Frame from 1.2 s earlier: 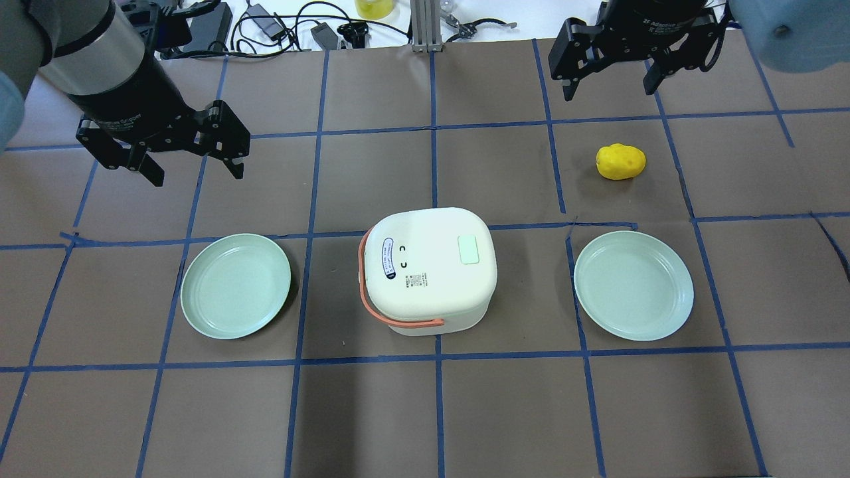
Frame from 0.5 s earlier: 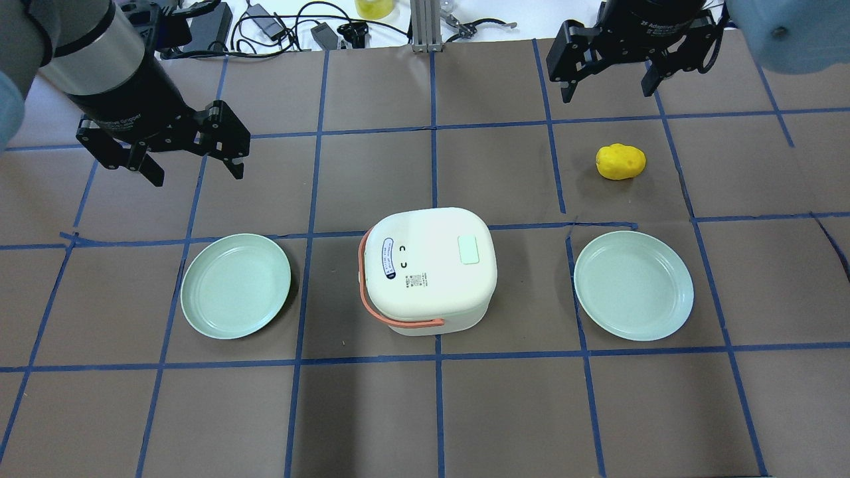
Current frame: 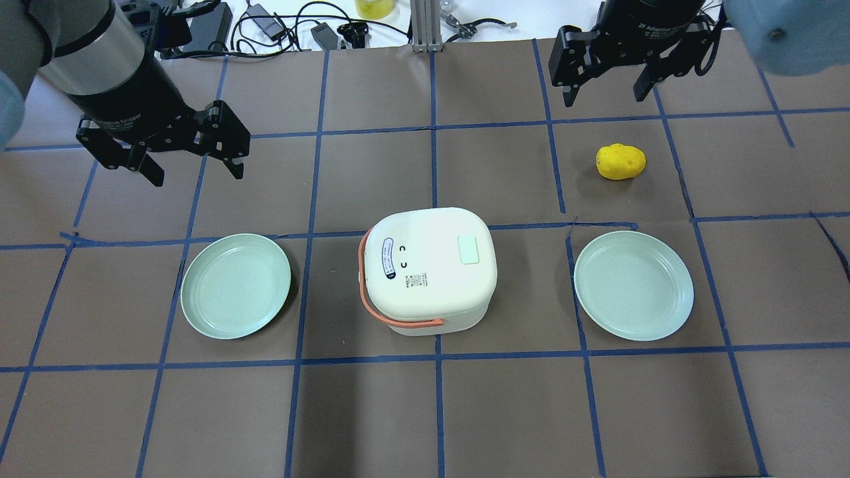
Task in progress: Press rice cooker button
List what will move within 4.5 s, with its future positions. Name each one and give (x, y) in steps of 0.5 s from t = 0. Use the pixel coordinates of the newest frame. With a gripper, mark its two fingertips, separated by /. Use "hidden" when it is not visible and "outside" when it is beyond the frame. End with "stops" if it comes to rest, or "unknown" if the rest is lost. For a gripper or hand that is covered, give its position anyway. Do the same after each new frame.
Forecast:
white rice cooker lid: (429, 262) (429, 262) (429, 262) (429, 262) (424, 260) (399, 252) (374, 244) (361, 239) stops
robot's right gripper: (571, 107)/(624, 103) (548, 163)/(549, 163) (500, 212)/(500, 212) (476, 240)/(476, 239) (474, 248)/(474, 248) (470, 239)/(476, 238) (478, 180)/(528, 172) (540, 97)/(612, 89) (574, 73)/(646, 69) (578, 81)/(649, 73)

